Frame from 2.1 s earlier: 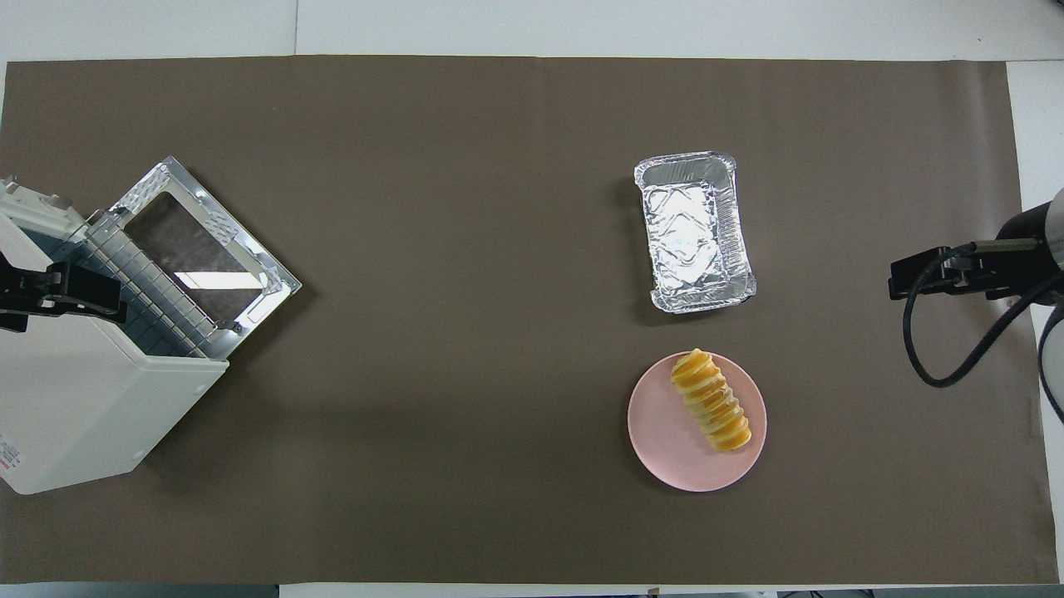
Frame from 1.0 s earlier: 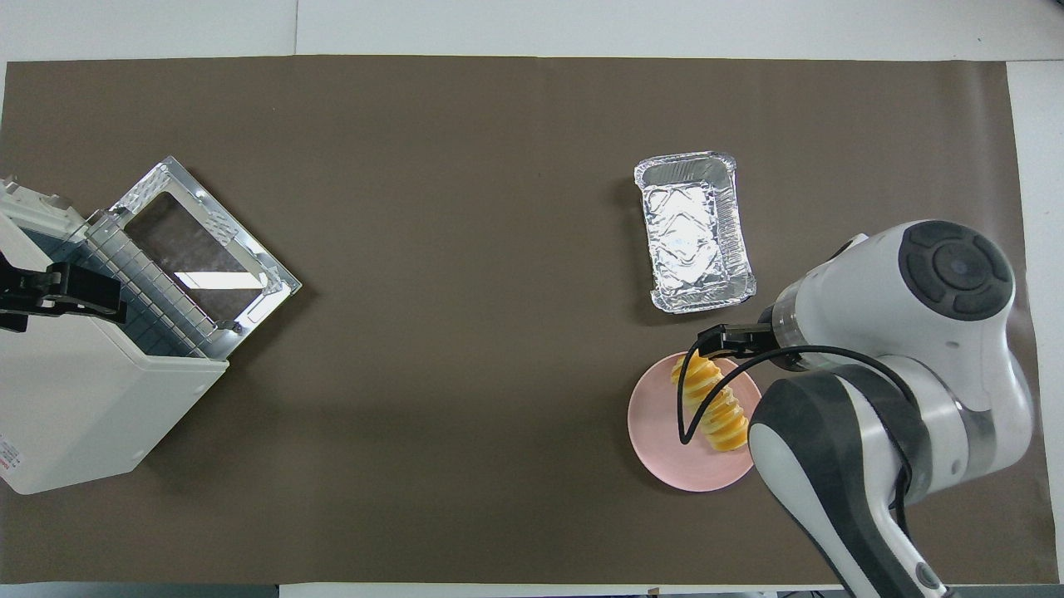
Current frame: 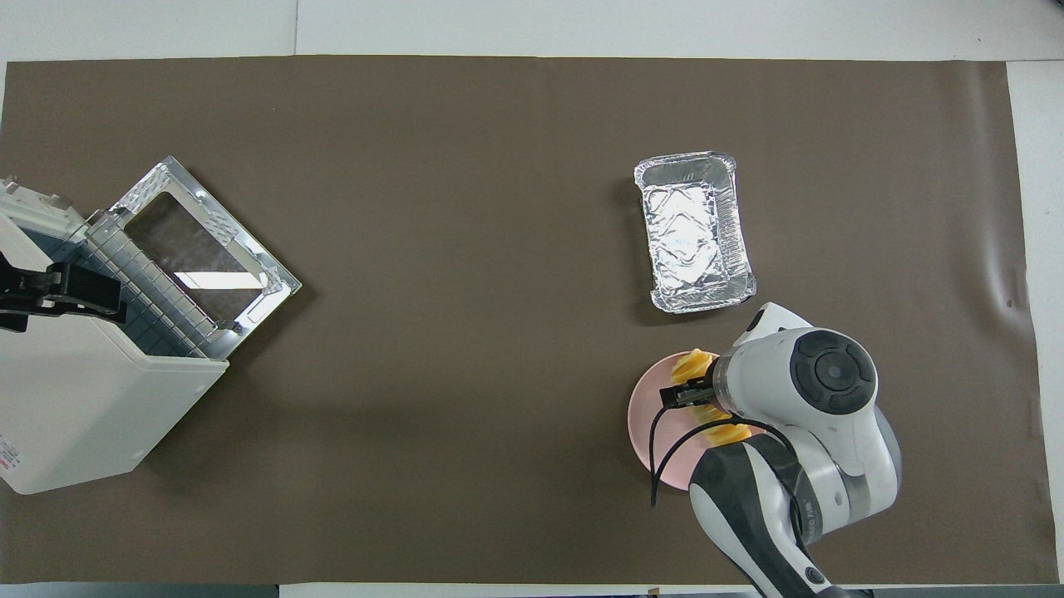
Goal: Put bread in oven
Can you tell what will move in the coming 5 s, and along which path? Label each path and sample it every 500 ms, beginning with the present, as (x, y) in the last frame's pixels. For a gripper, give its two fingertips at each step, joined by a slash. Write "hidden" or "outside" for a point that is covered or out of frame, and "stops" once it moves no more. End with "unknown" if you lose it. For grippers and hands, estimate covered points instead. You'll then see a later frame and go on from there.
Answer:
yellow ridged bread roll: (711, 400) (711, 400) (716, 397) (746, 285) (703, 218) (674, 224) (672, 229) (672, 229) (672, 229) (672, 229) (642, 221)
aluminium foil tray: (693, 233) (693, 233) (693, 233) (693, 233) (693, 233) (693, 233) (690, 234) (690, 234) (690, 234) (690, 234) (658, 224)
robot's right gripper: (733, 380)/(676, 394) (719, 385)/(686, 393) (711, 386)/(701, 389) (745, 272)/(737, 273) (702, 203)/(696, 203) (676, 206)/(670, 205) (686, 215)/(661, 212) (723, 199)/(665, 194) (764, 204)/(707, 204) (749, 242)/(713, 242) (713, 229)/(713, 229)

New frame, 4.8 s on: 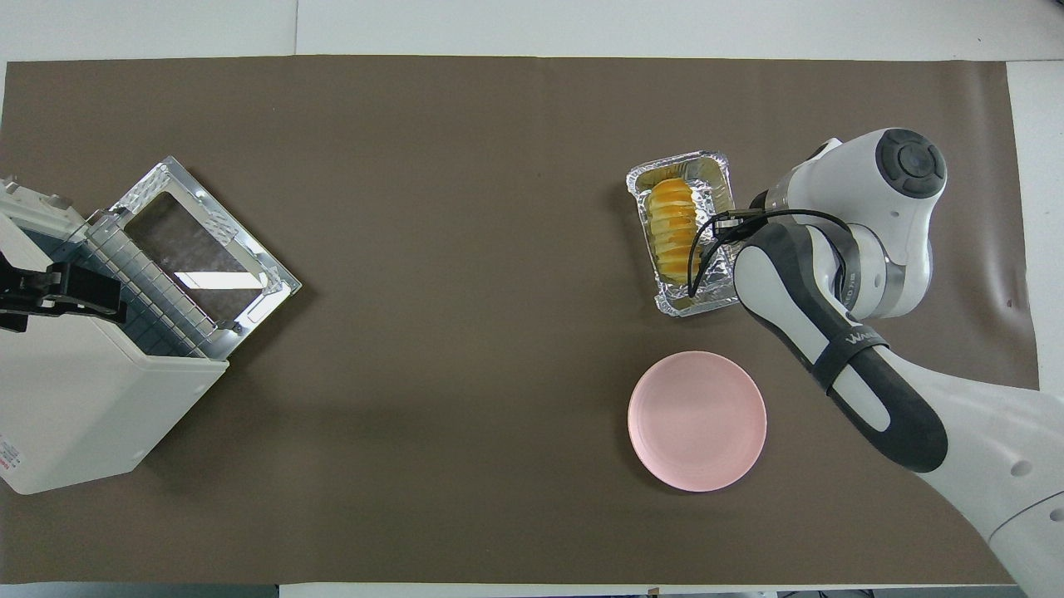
yellow ridged bread roll: (672, 229) (598, 209) (505, 238) (487, 248) stops
aluminium foil tray: (690, 233) (610, 212) (512, 243) (494, 253) stops
robot's left gripper: (116, 312)/(22, 321) (116, 312)/(22, 321) (116, 312)/(22, 321) (116, 312)/(22, 321) (116, 312)/(22, 321) (116, 312)/(22, 321) (118, 306)/(24, 314) (194, 257)/(105, 258) (465, 206)/(389, 213) (539, 211)/(474, 213) (555, 232)/(495, 230)
robot's right gripper: (732, 238)/(723, 238) (657, 221)/(656, 221) (550, 254)/(549, 254) (540, 258)/(539, 258) (552, 259)/(528, 258) (654, 248)/(587, 245) (836, 254)/(756, 254) (942, 276)/(860, 283) (941, 276)/(860, 283) (986, 271)/(900, 276) (980, 269)/(894, 275)

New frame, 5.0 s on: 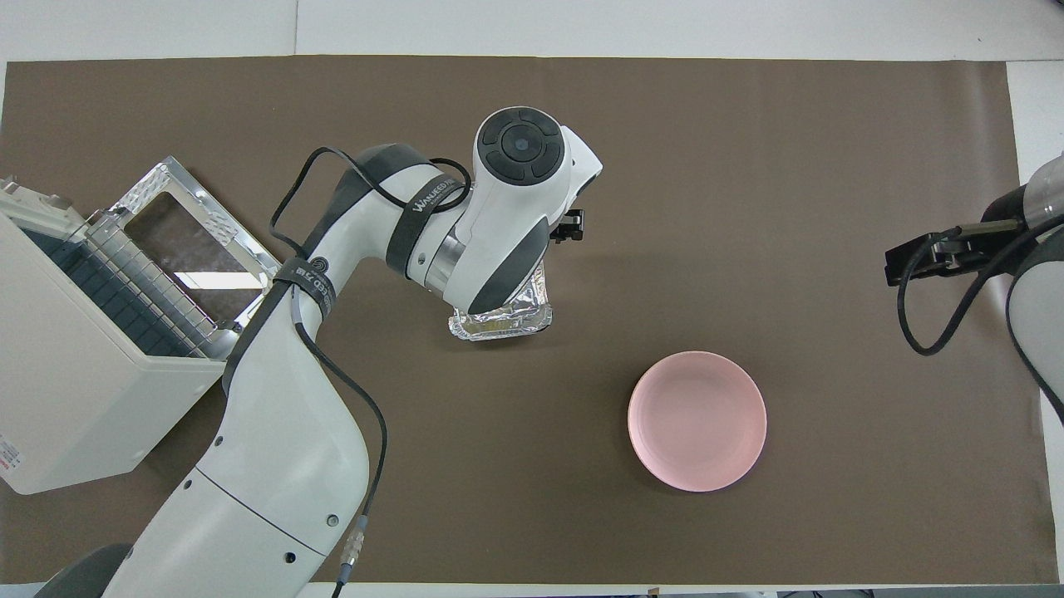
yellow ridged bread roll: (487, 254) (487, 254) (486, 253) (486, 253) (426, 227) (285, 207) (186, 226) (128, 252) (104, 270) (102, 286) (107, 298)
aluminium foil tray: (494, 259) (494, 259) (493, 259) (492, 259) (429, 231) (285, 214) (183, 233) (128, 257) (106, 273) (103, 286) (107, 290)
robot's left gripper: (555, 232)/(495, 230) (561, 247)/(515, 245) (548, 257)/(523, 256) (540, 264)/(539, 264) (473, 213)/(471, 213) (330, 180)/(329, 180) (233, 191)/(231, 192) (164, 214)/(163, 215) (145, 230)/(144, 231) (139, 246)/(138, 247) (136, 272)/(135, 273)

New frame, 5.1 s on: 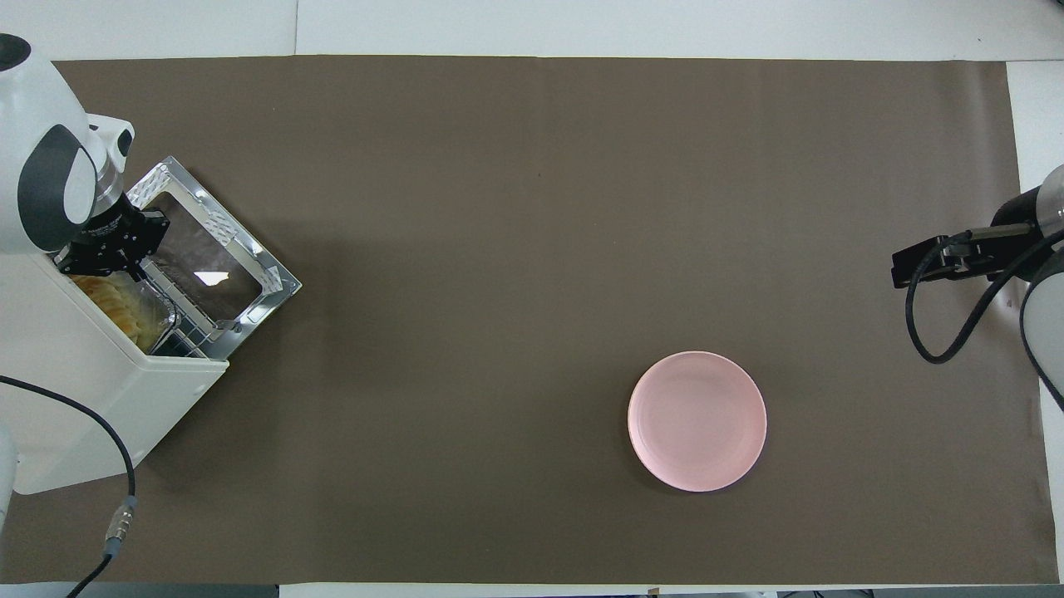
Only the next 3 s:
robot's left gripper: (137, 272)/(136, 273) (162, 248)/(106, 271) (151, 203)/(71, 225) (149, 198)/(66, 212) (106, 252)/(14, 262) (95, 263)/(4, 269) (96, 279)/(1, 282)

